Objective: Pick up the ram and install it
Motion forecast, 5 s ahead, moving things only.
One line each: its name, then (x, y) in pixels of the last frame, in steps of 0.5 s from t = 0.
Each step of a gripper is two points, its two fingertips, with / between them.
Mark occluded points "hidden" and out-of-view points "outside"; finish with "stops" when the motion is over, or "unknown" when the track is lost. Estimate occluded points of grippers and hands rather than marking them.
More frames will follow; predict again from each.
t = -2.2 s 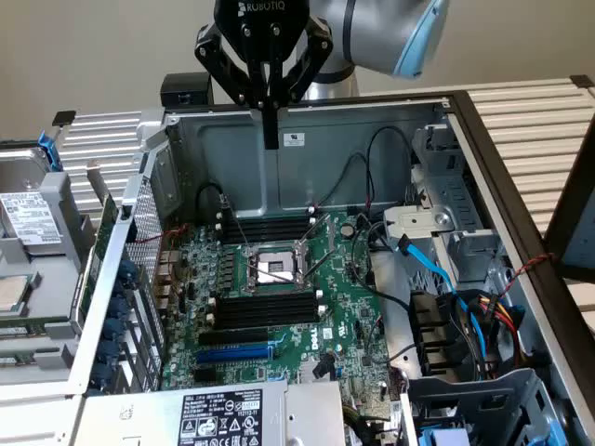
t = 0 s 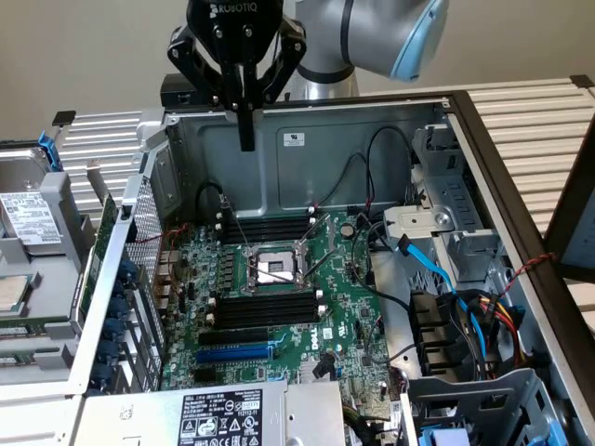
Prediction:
black Robotiq gripper: (244, 151)/(251, 151) (222, 152)/(230, 152) (201, 153)/(208, 153) (178, 155)/(186, 155) (156, 157)/(164, 157) (134, 159)/(141, 159) (111, 161)/(118, 160) (88, 163)/(96, 162) (66, 164)/(73, 164) (43, 166)/(50, 166) (22, 168)/(28, 168)

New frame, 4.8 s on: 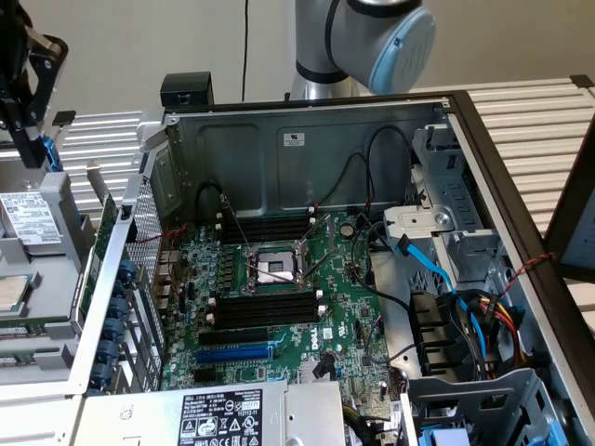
black Robotiq gripper: (29, 167)/(36, 167) (11, 170)/(15, 169) (0, 171)/(2, 170) outside outside outside outside outside outside outside outside

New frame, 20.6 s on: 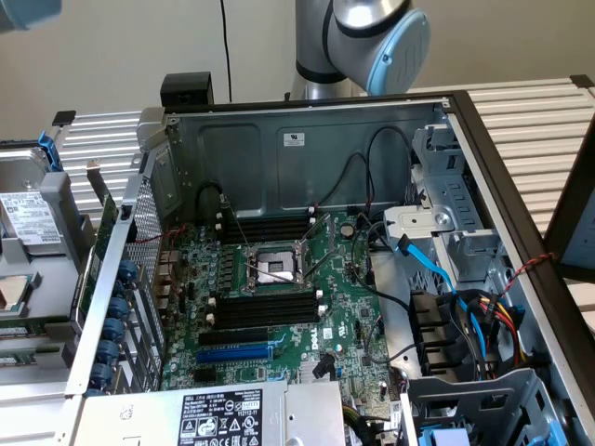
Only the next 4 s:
black Robotiq gripper: outside outside outside (3, 348)/(12, 329) (5, 351)/(13, 333) (7, 353)/(14, 335) (9, 355)/(16, 337) (11, 356)/(18, 339) (14, 358)/(19, 341)

